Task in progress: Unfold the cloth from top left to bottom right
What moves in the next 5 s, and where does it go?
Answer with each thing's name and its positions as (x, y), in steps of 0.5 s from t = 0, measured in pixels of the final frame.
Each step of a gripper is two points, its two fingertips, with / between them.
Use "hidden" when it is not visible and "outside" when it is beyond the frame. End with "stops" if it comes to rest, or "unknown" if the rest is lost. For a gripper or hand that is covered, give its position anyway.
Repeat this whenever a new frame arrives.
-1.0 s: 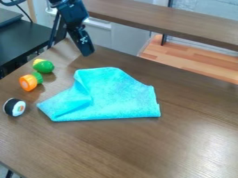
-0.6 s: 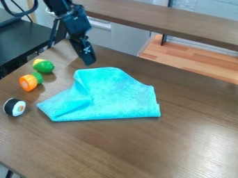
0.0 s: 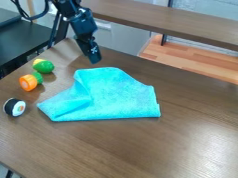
turquoise cloth: (103, 97) (103, 97) (103, 97) (103, 97) (103, 97) (103, 97) (104, 96) (106, 94) (107, 99) (108, 107) (113, 114)
black robot gripper: (97, 62)/(88, 55) (99, 67)/(90, 59) (99, 64)/(90, 57) (98, 69)/(90, 61) (97, 74)/(88, 65) (96, 77)/(88, 68) (97, 75)/(93, 71) (102, 72)/(100, 70) (112, 89)/(110, 86) (116, 111)/(114, 109) (117, 130)/(115, 127)

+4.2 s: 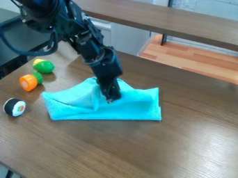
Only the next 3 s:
turquoise cloth: (105, 102) (110, 110) (115, 118) (120, 126) (113, 136) stops
black robot gripper: (116, 100)/(113, 98) (117, 119)/(114, 116) (118, 137)/(115, 134) (118, 156)/(116, 152) (119, 172)/(116, 153) (111, 138)/(108, 122) (103, 103)/(100, 91)

